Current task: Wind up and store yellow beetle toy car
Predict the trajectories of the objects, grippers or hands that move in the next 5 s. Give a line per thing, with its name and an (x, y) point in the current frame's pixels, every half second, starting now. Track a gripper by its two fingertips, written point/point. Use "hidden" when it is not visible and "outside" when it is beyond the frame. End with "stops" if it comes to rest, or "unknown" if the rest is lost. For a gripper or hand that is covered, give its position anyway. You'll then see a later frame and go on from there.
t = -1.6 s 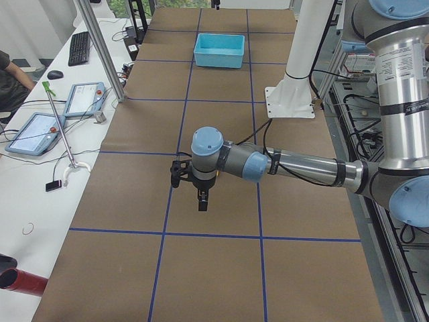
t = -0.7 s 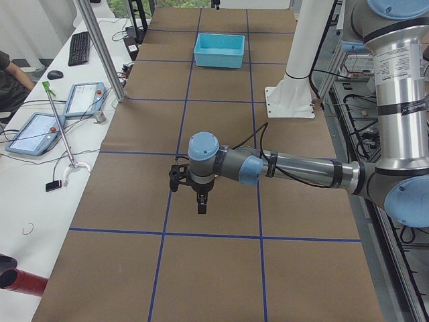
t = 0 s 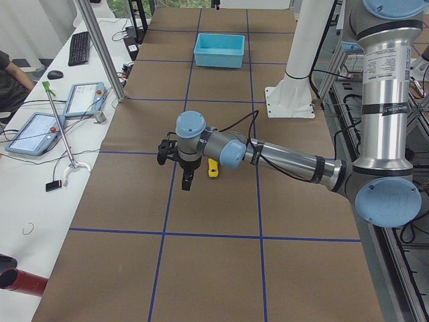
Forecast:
robot's left gripper: (188, 189)/(192, 168) (189, 166)/(197, 149) (203, 144)/(214, 131) (206, 136)/(221, 125) (206, 134)/(222, 125) (204, 133)/(221, 127) (204, 137)/(222, 135) (207, 144)/(225, 142) (199, 148)/(218, 147) (195, 150)/(213, 150) (201, 155)/(218, 154)

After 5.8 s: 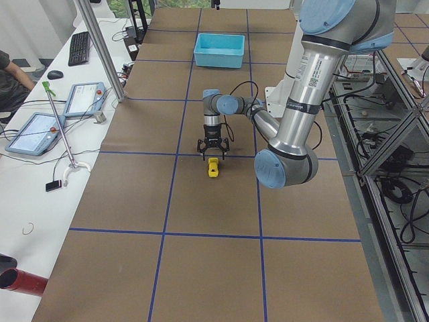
yellow beetle toy car: (213, 167) (213, 167) (213, 167) (213, 167) (213, 167) (213, 165) (213, 164) (215, 165) (216, 167) (218, 170) (221, 175)
robot's left gripper: (205, 161)/(223, 160) (205, 163)/(223, 163) (206, 162)/(223, 162) (205, 161)/(222, 161) (205, 164)/(222, 164) (209, 165)/(220, 165) (209, 160)/(219, 160) (210, 159)/(219, 159) (212, 163)/(221, 163) (214, 168)/(224, 168) (217, 173)/(227, 173)

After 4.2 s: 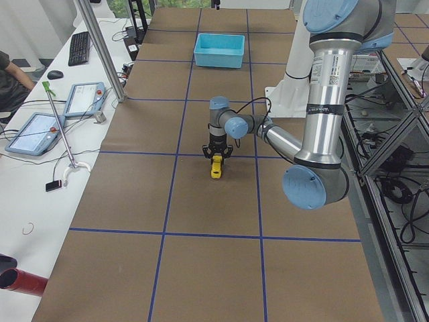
yellow beetle toy car: (217, 167) (219, 172) (222, 176) (225, 180) (226, 182) (227, 184) (227, 186) (228, 189) (228, 191) (228, 193) (228, 195)
robot's left gripper: (212, 164)/(222, 164) (215, 170)/(224, 170) (218, 174)/(228, 174) (221, 178)/(230, 178) (222, 179)/(232, 179) (222, 182)/(232, 182) (223, 185)/(233, 185) (224, 187)/(233, 187) (224, 188)/(234, 188) (224, 190)/(234, 190) (224, 192)/(234, 192)

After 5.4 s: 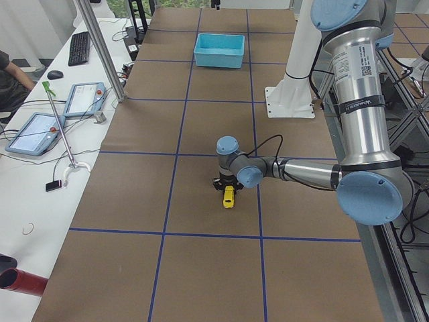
yellow beetle toy car: (229, 197) (229, 198) (229, 200) (229, 201) (228, 203) (229, 196) (232, 153) (236, 109) (239, 75) stops
robot's left gripper: (225, 194)/(235, 193) (225, 195)/(235, 195) (225, 196)/(235, 196) (225, 197)/(235, 197) (225, 199)/(235, 199) (222, 199)/(235, 199) (216, 197)/(235, 198) (213, 196)/(233, 197) (211, 196)/(231, 196) (211, 196)/(231, 195) (206, 195)/(226, 191)

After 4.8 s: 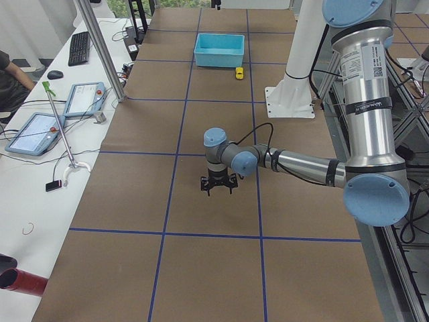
robot's left gripper: (209, 195)/(229, 193) (198, 193)/(217, 185) (193, 191)/(208, 178) (195, 193)/(201, 176) (191, 200)/(192, 180) (198, 217)/(194, 194) (206, 218)/(201, 194) (209, 219)/(203, 195) (215, 226)/(208, 202) (216, 230)/(209, 206) (215, 230)/(208, 206)
robot's right gripper: (220, 15)/(217, 10) (220, 15)/(217, 10) (220, 15)/(217, 10) (220, 15)/(217, 10) (220, 15)/(217, 10) (220, 15)/(217, 10) (217, 14)/(214, 9) (209, 10)/(205, 5) (201, 14)/(195, 9) (195, 17)/(187, 12) (197, 21)/(187, 17)

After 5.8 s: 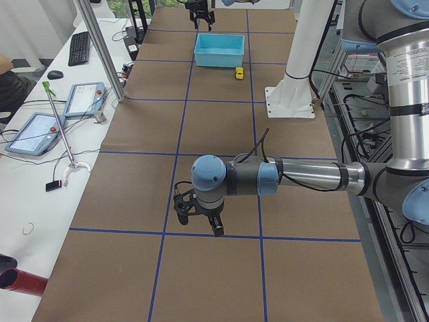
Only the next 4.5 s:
robot's right gripper: (210, 33)/(198, 32) (233, 47)/(220, 48) (241, 57)/(227, 58) (241, 62)/(228, 62) (244, 67)/(231, 68) (246, 70)/(233, 71) (244, 72)/(231, 73) (243, 76)/(230, 76) (241, 75)/(233, 76) (238, 67)/(231, 67)

